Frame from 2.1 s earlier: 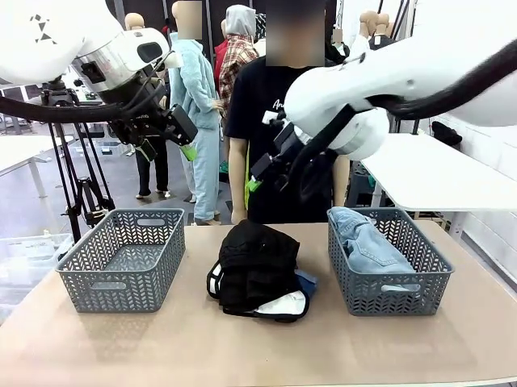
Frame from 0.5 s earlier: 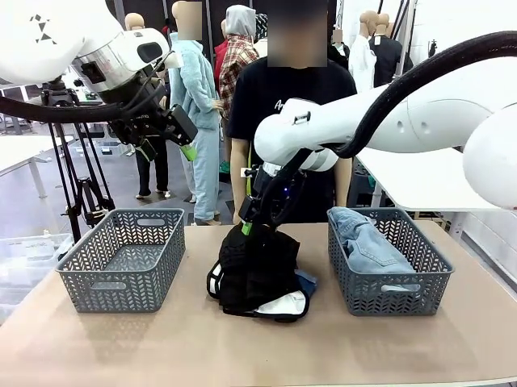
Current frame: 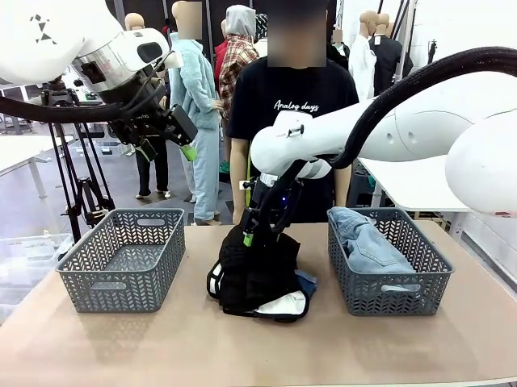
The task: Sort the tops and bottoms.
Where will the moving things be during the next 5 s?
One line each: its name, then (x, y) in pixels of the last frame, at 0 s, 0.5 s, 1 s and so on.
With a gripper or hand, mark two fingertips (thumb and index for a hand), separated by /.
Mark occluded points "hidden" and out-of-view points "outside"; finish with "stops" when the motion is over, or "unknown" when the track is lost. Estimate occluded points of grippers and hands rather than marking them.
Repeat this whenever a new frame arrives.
black garment: (257, 268) (258, 268) (261, 255) (264, 240) (269, 223) (275, 206) (278, 199) (282, 193) stops
robot's right gripper: (273, 240)/(247, 243) (268, 244)/(255, 246) (263, 245)/(261, 246) (265, 217)/(263, 217) (277, 157)/(275, 157) (278, 145)/(276, 145) (288, 131)/(285, 132) stops

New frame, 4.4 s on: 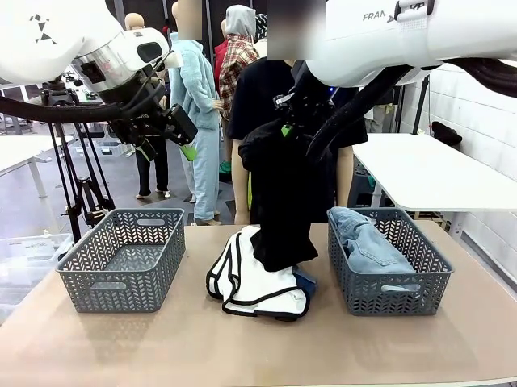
black garment: (284, 190) (284, 190) (284, 190) (284, 190) (284, 190) (292, 175) (338, 164) (391, 191) (398, 203) (392, 210) (379, 233)
hand on the left: (246, 227)/(241, 235) (247, 227)/(242, 234) (248, 227)/(243, 234) (248, 226)/(244, 234) (247, 226)/(242, 233) (246, 226)/(240, 233) (246, 226)/(240, 233) (246, 226)/(240, 233) (247, 223)/(243, 230) (250, 216)/(250, 223) outside
hand on the right: outside outside outside (371, 150)/(379, 167) (372, 155)/(380, 173) (371, 158)/(378, 177) (369, 157)/(375, 177) outside (343, 218)/(347, 226) outside outside
robot's right gripper: (288, 133)/(286, 133) (288, 133)/(286, 133) (288, 133)/(286, 133) (288, 133)/(286, 133) (288, 133)/(286, 133) (290, 127)/(288, 127) (347, 80)/(344, 80) (410, 133)/(407, 133) (407, 132)/(404, 131) (398, 151)/(396, 150) (371, 197)/(369, 197)

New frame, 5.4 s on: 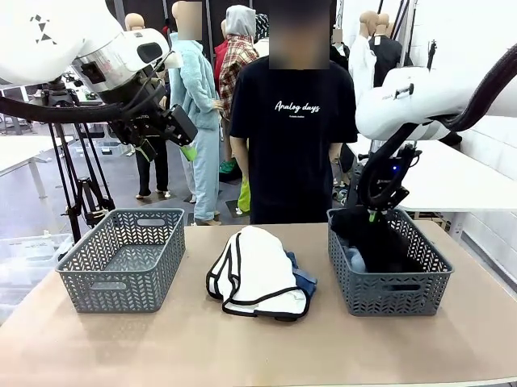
robot's right gripper: (376, 222)/(374, 222) (377, 235)/(374, 235) (388, 226)/(368, 226) (404, 209)/(368, 207) (404, 209)/(368, 207) (404, 209)/(368, 207) (408, 202)/(372, 200) (464, 159)/(422, 157) (479, 141)/(440, 140) stops

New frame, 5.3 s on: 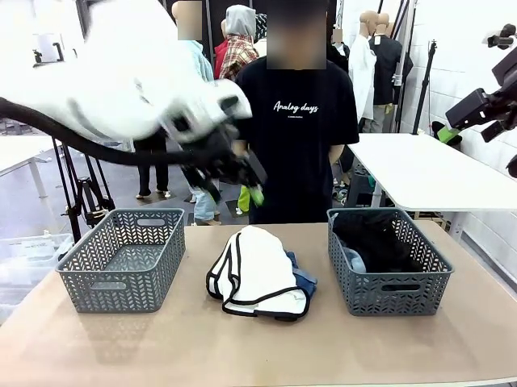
white top with black trim: (257, 277) (257, 277) (257, 277) (257, 277) (257, 278) (257, 279) (257, 281) (257, 280) (258, 278) (258, 265) (263, 226)
robot's left gripper: (255, 196)/(218, 196) (272, 254)/(235, 256) (268, 250)/(231, 253) (264, 223)/(229, 225) (265, 243)/(233, 246) (272, 245)/(241, 251) (271, 253)/(242, 258) (266, 256)/(251, 259) (258, 255)/(256, 256) (256, 238)/(255, 239) (259, 188)/(258, 188)

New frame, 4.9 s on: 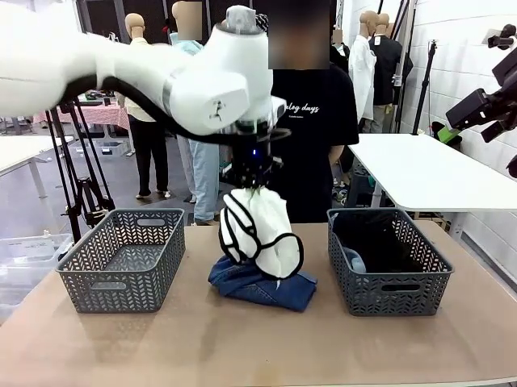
white top with black trim: (261, 233) (268, 214) (268, 217) (268, 217) (268, 217) (268, 217) (268, 217) (268, 217) (268, 217) (268, 217) (291, 202)
hand on the right: outside outside outside outside outside (372, 210)/(382, 218) (399, 168)/(404, 177) (388, 150)/(395, 169) (384, 153)/(390, 173) stops
robot's left gripper: (256, 197)/(255, 197) (263, 173)/(262, 174) (265, 178)/(263, 178) (265, 178)/(263, 178) (265, 178)/(263, 178) (265, 178)/(263, 178) (265, 178)/(264, 178) (265, 178)/(263, 178) (265, 178)/(263, 178) (265, 177)/(263, 178) (274, 171)/(272, 171)
robot's right gripper: (482, 139)/(442, 138) (482, 139)/(442, 138) (482, 139)/(442, 138) (482, 139)/(442, 138) (482, 139)/(442, 138) (482, 139)/(442, 138) (482, 139)/(442, 138) (482, 139)/(442, 138) (482, 139)/(442, 138) (515, 144)/(472, 145) outside/(485, 153)

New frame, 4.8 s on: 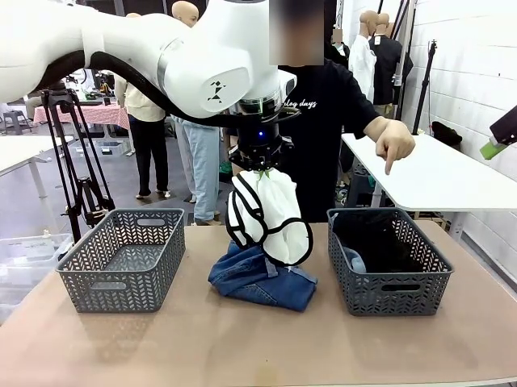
white top with black trim: (268, 217) (325, 181) (347, 187) (368, 193) (373, 213) (377, 233) (380, 246) (380, 249) (380, 243) stops
robot's left gripper: (265, 178)/(263, 178) (323, 142)/(322, 142) (356, 150)/(354, 150) (364, 151)/(362, 151) (368, 190)/(366, 190) (383, 214)/(382, 215) (373, 239)/(371, 240) (373, 240)/(371, 241) (388, 219)/(369, 224) (396, 204)/(361, 214) (396, 206)/(359, 215)

